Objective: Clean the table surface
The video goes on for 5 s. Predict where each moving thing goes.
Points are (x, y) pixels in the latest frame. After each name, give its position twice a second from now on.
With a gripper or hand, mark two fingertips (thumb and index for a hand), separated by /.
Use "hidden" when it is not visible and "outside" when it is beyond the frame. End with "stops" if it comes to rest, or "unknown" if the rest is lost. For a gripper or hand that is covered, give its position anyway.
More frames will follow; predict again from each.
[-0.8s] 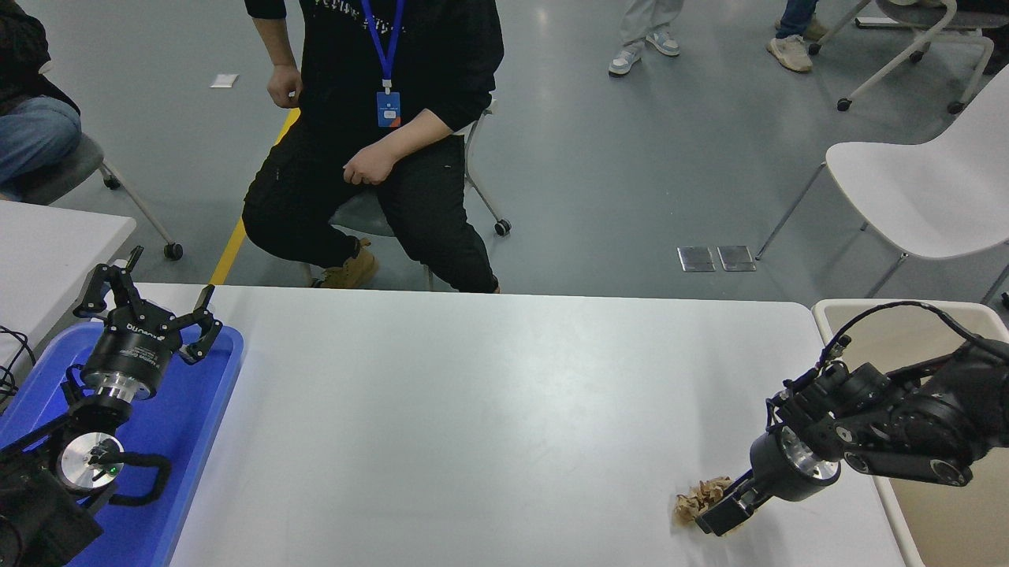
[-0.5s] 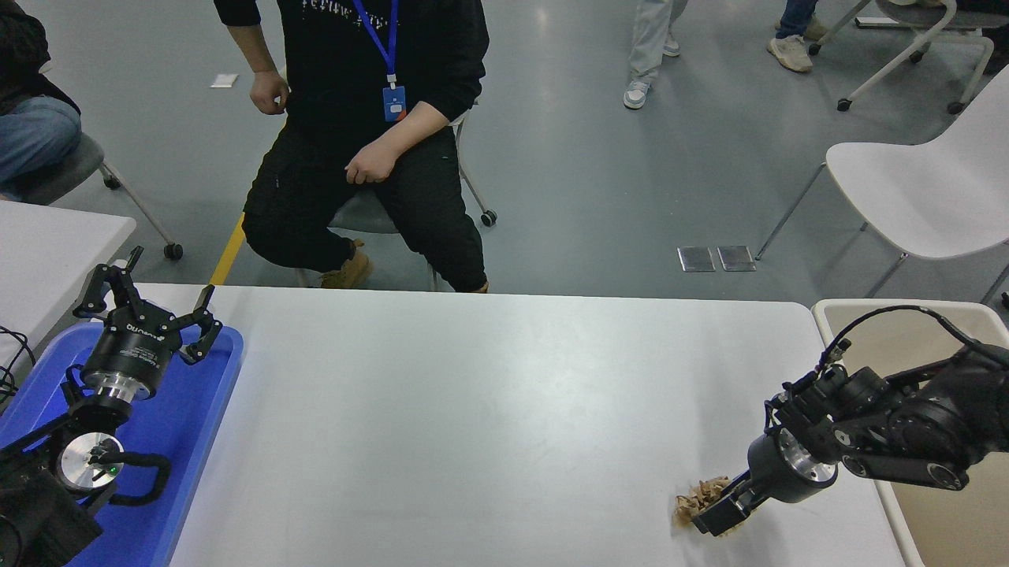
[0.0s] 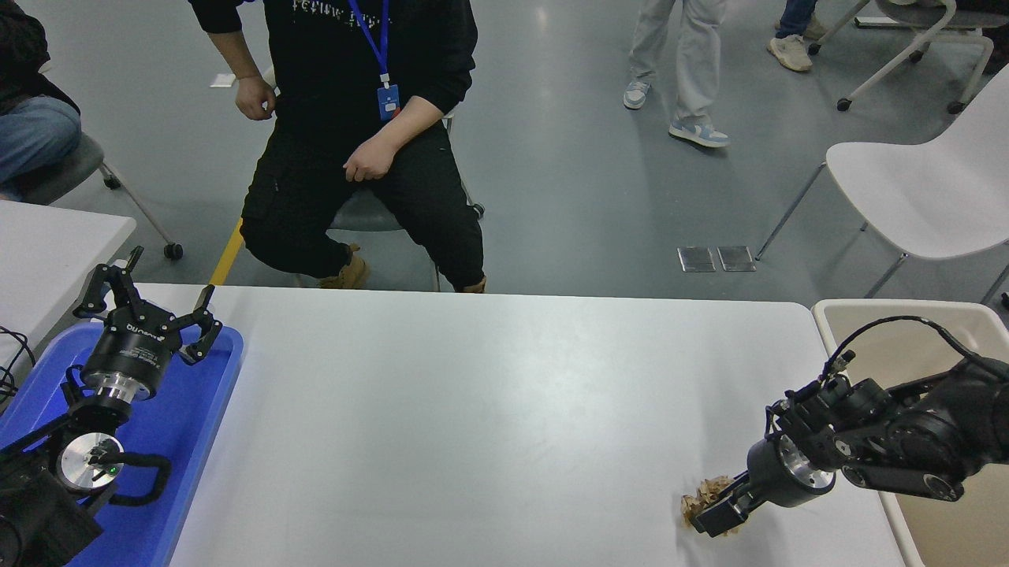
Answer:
crumpled brown paper: (711, 506) (703, 504) (700, 461) (687, 363) (691, 224) (772, 133) (927, 156) hidden hidden (998, 398) (976, 425)
left hand: (271, 109)/(263, 118) (284, 104)/(276, 113) (294, 81)/(286, 91) (303, 60)/(297, 69) (314, 61)/(307, 70) (333, 75)/(325, 85) (359, 95)/(352, 106) (414, 113)/(409, 123) (465, 135)/(462, 146) (483, 160)/(479, 171) (498, 181)/(494, 193)
right hand: (345, 165)/(347, 180) (358, 156)/(359, 170) (357, 136)/(360, 150) (357, 117)/(359, 130) (379, 112)/(382, 126) (421, 111)/(425, 125) (462, 114)/(466, 128) (487, 115)/(491, 128) (505, 125)/(509, 138) (515, 146)/(523, 159) (525, 161)/(533, 176)
robot's right gripper: (692, 529)/(722, 498) (694, 511)/(695, 510) (689, 477)/(689, 477) (669, 375)/(669, 375) (656, 217)/(656, 217) (760, 102)/(760, 102) (954, 133)/(954, 133) outside outside (1002, 389)/(1002, 389) (981, 413)/(981, 413)

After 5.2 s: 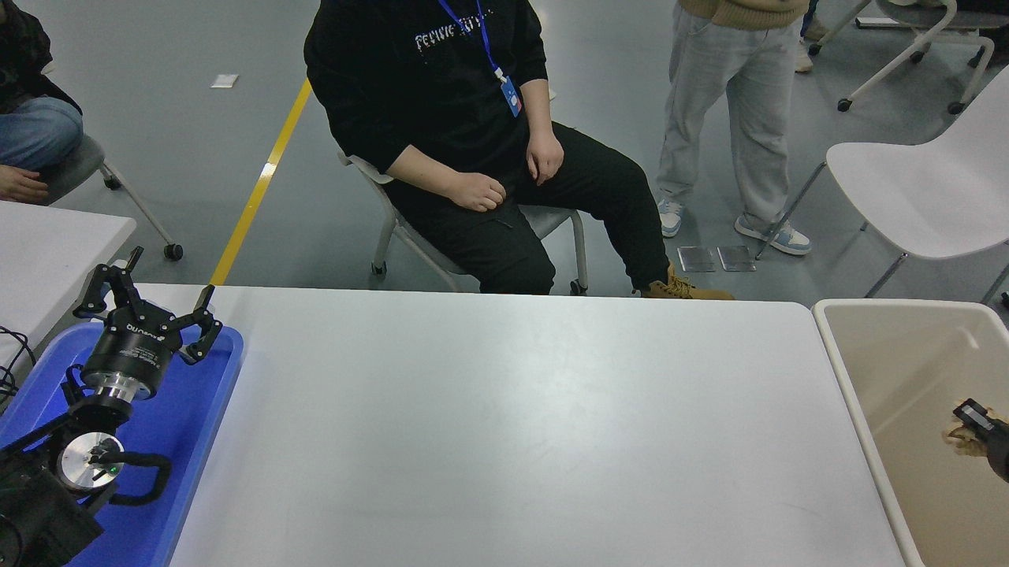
left hand: (503, 189)/(498, 202) (498, 181)/(495, 194) (487, 163)/(483, 174) (496, 155)/(491, 166) (543, 193)/(536, 205) (555, 206)/(547, 219) (518, 176)/(512, 190) (469, 163)/(463, 176) (430, 153)/(424, 165) (413, 145)/(409, 158) (416, 145)/(411, 158)
right hand: (530, 169)/(538, 184) (527, 167)/(533, 181) (518, 155)/(526, 170) (520, 151)/(524, 165) (533, 185)/(538, 202) (545, 195)/(550, 213) (511, 170)/(516, 188) (467, 158)/(472, 175) (430, 150)/(433, 165) (413, 145)/(417, 159) (416, 145)/(419, 159)
robot's right gripper: (973, 422)/(973, 422) (952, 411)/(983, 436) (953, 383)/(1007, 427) (996, 308)/outside outside outside outside/(938, 112) (915, 144)/(848, 192) (856, 214)/(799, 257) (815, 224)/(761, 265) unknown

